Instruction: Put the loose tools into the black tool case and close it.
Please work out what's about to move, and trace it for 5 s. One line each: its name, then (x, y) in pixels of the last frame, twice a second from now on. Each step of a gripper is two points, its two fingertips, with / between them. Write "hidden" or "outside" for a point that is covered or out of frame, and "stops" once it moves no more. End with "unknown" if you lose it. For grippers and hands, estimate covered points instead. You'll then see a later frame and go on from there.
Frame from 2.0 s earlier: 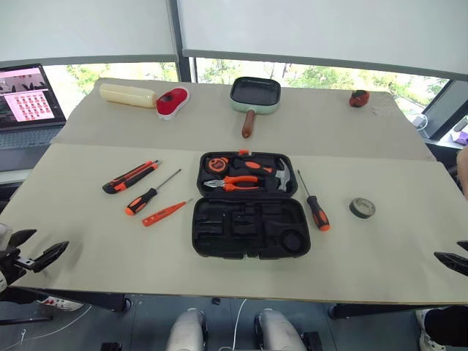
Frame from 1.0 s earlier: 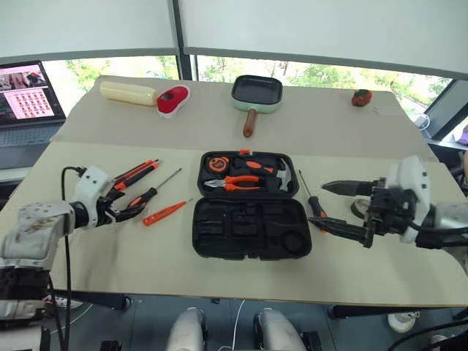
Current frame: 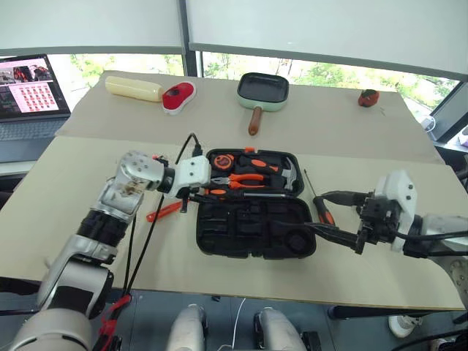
black and orange screwdriver: (240, 194) (243, 200) (244, 205) stops
black and orange screwdriver: (318, 204) (318, 204) (318, 204) (318, 204) (318, 204) (317, 204) (315, 204) (313, 205) (298, 208) (279, 210) (260, 211)
left gripper: (221, 191)/(221, 200) (225, 196)/(226, 206) (235, 197)/(239, 204) (238, 199)/(240, 205) (243, 202)/(244, 207) (236, 196)/(237, 210) (231, 191)/(232, 214) (225, 185)/(227, 218) (222, 187)/(223, 221) (216, 191)/(218, 225) (211, 195)/(212, 229)
right gripper: (320, 196)/(303, 224) (325, 199)/(308, 226) (327, 202)/(309, 227) (326, 198)/(309, 224) (332, 207)/(313, 231) (337, 207)/(316, 224) (333, 207)/(313, 219) (330, 208)/(310, 213) (315, 211)/(303, 219) (299, 207)/(292, 220) (282, 204)/(281, 221)

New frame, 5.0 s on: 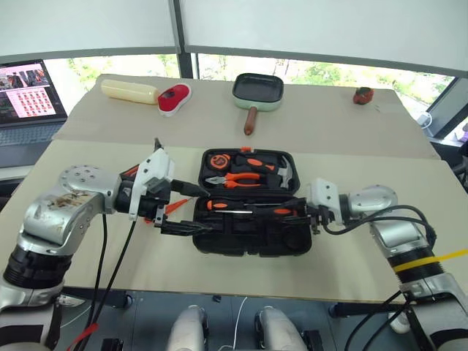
orange voltage tester pen: (168, 210) (168, 210) (168, 210) (168, 210) (168, 210) (168, 210) (168, 210) (168, 210) (168, 200) (190, 194) (228, 209)
left gripper: (211, 195)/(212, 229) (210, 192)/(212, 227) (212, 190)/(215, 224) (204, 188)/(208, 221) (174, 195)/(184, 222) (143, 201)/(160, 224) (118, 209)/(139, 231) (157, 199)/(167, 222) (163, 193)/(168, 204) (185, 190)/(188, 198) (221, 205)/(221, 213)
right gripper: (282, 204)/(281, 221) (284, 203)/(284, 222) (278, 200)/(279, 220) (264, 192)/(262, 202) (269, 186)/(265, 199) (273, 180)/(268, 196) (267, 195)/(254, 228) (268, 192)/(253, 225) (276, 198)/(260, 229) (284, 207)/(269, 237) (284, 210)/(268, 242)

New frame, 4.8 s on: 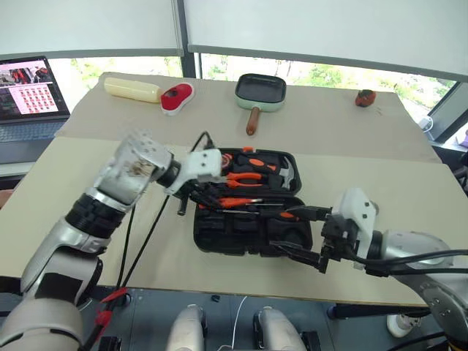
orange voltage tester pen: (228, 203) (228, 219) stops
left gripper: (221, 200)/(221, 208) (222, 213)/(221, 222) (213, 210)/(214, 223) (224, 203)/(226, 212) (233, 208)/(234, 213) (213, 212)/(217, 218) (160, 205)/(174, 215) (107, 198)/(130, 213) (109, 175)/(131, 193) (126, 167)/(142, 181) (136, 171)/(146, 180)
right gripper: (284, 211)/(269, 243) (284, 210)/(267, 241) (285, 208)/(267, 236) (287, 206)/(269, 233) (289, 206)/(271, 232) (287, 204)/(270, 231) (278, 196)/(263, 224) (270, 188)/(256, 218) (266, 190)/(253, 220) (271, 192)/(255, 221) (275, 192)/(256, 221)

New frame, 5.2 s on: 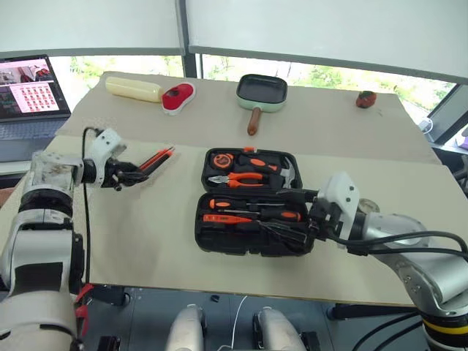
orange and black utility knife: (146, 167) (205, 210) (241, 236) stops
left gripper: (140, 170)/(148, 178) (192, 206)/(194, 221) (225, 228)/(224, 247) (228, 229)/(226, 243) (226, 233)/(223, 237) (227, 231)/(223, 235) (226, 231)/(222, 235) (227, 233)/(223, 237) (228, 220)/(225, 231) (223, 182)/(223, 209) (229, 185)/(228, 219)
right gripper: (276, 193)/(257, 222) (293, 215)/(277, 245) (303, 227)/(288, 258) (304, 223)/(287, 253) (304, 221)/(287, 251) (303, 220)/(286, 250) (302, 220)/(285, 250) (302, 223)/(285, 252) (329, 231)/(308, 256) (395, 247)/(365, 265) (414, 230)/(382, 242)

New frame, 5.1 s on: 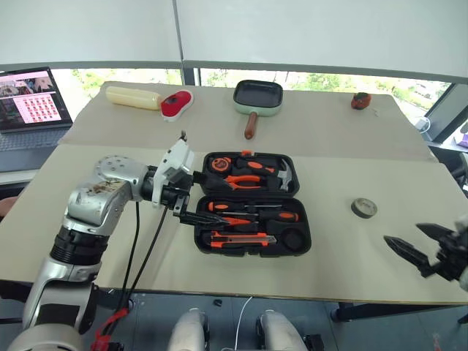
roll of black tape: (365, 208) (366, 209) (366, 208) (303, 224) (299, 232) (298, 235) (297, 239) (296, 238) (296, 238) (296, 238) (296, 243)
left gripper: (231, 187)/(230, 222) (229, 190)/(227, 227) (224, 190)/(224, 227) (226, 203)/(223, 240) (227, 202)/(224, 240) (227, 200)/(224, 238) (227, 199)/(224, 237) (214, 199)/(214, 231) (198, 199)/(202, 223) (183, 199)/(189, 215) (196, 214)/(195, 219)
right gripper: (415, 224)/(383, 236) (371, 202)/(351, 212) (368, 204)/(350, 210) (297, 226)/(291, 234) (293, 235)/(286, 245) (293, 240)/(288, 250) (293, 244)/(290, 256) (305, 235)/(303, 242) (318, 223)/(316, 228) (331, 210)/(330, 214) (310, 217)/(309, 222)

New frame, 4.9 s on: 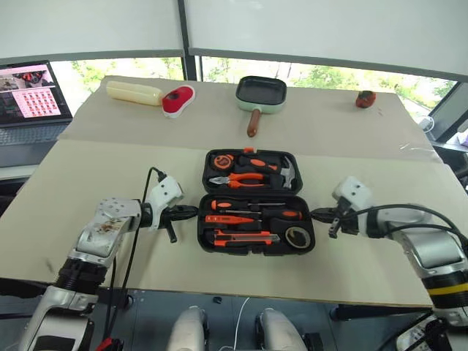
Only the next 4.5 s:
black and orange screwdriver: (241, 205) (235, 223) (235, 225) (235, 225) (236, 228) (241, 205) hidden hidden hidden hidden
black and orange screwdriver: (263, 214) (259, 234) (259, 237) (259, 237) (260, 239) (264, 215) hidden hidden hidden hidden
orange voltage tester pen: (229, 219) (221, 240) (221, 243) (221, 243) (222, 246) (228, 222) hidden hidden hidden hidden
orange and black utility knife: (242, 239) (232, 262) (232, 265) (232, 265) (234, 268) (240, 241) hidden hidden hidden hidden
roll of black tape: (298, 238) (291, 263) (291, 267) (291, 267) (294, 270) (297, 241) hidden hidden hidden hidden
black tool case: (254, 205) (246, 223) (246, 226) (246, 226) (248, 227) (254, 195) (253, 214) (252, 233) (250, 235) (254, 224)
left gripper: (198, 209)/(197, 214) (186, 235)/(184, 241) (174, 216)/(181, 227) (207, 189)/(205, 193) (200, 192)/(198, 196) (204, 168)/(203, 173) (167, 181)/(180, 194) (130, 193)/(156, 215) (203, 183)/(204, 189) (207, 215)/(205, 219)
right gripper: (311, 211)/(310, 216) (307, 240)/(307, 246) (328, 224)/(320, 236) (289, 192)/(289, 196) (296, 192)/(296, 197) (301, 168)/(301, 173) (314, 216)/(310, 235) (328, 264)/(320, 298) (293, 279)/(292, 283) (298, 224)/(298, 227)

